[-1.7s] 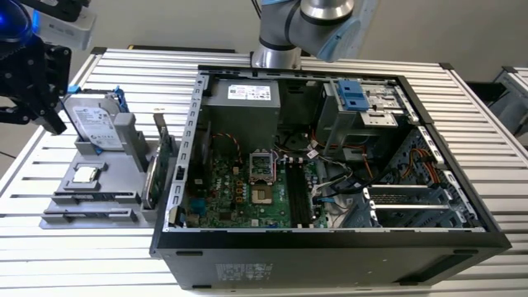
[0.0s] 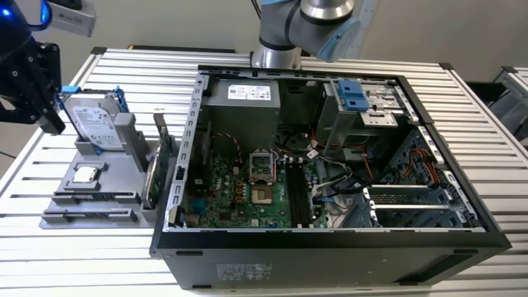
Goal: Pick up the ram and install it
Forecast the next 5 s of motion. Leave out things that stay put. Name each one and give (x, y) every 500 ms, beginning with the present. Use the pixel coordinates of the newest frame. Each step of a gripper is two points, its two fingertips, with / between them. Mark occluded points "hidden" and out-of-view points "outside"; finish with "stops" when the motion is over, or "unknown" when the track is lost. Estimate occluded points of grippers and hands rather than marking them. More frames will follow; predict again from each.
gripper: (56, 129)/(56, 129) (56, 129)/(56, 129) (56, 129)/(56, 129) (55, 129)/(55, 129) (55, 129)/(55, 129) (55, 129)/(55, 129) (55, 129)/(55, 129) (55, 129)/(55, 129) (55, 129)/(55, 129) (58, 100)/(41, 148) (58, 100)/(41, 148)

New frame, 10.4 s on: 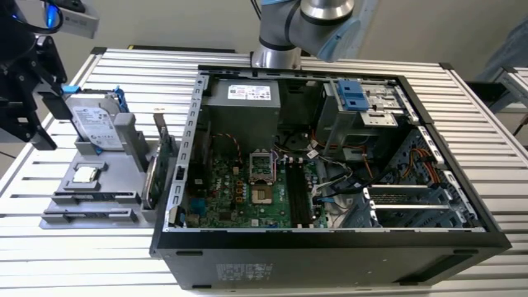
gripper: (66, 103)/(40, 152) (67, 105)/(41, 154) (67, 107)/(42, 155) (68, 108)/(43, 157) (69, 110)/(44, 158) (70, 111)/(45, 160) (71, 113)/(47, 161) (72, 114)/(48, 162) (72, 115)/(49, 164) stops

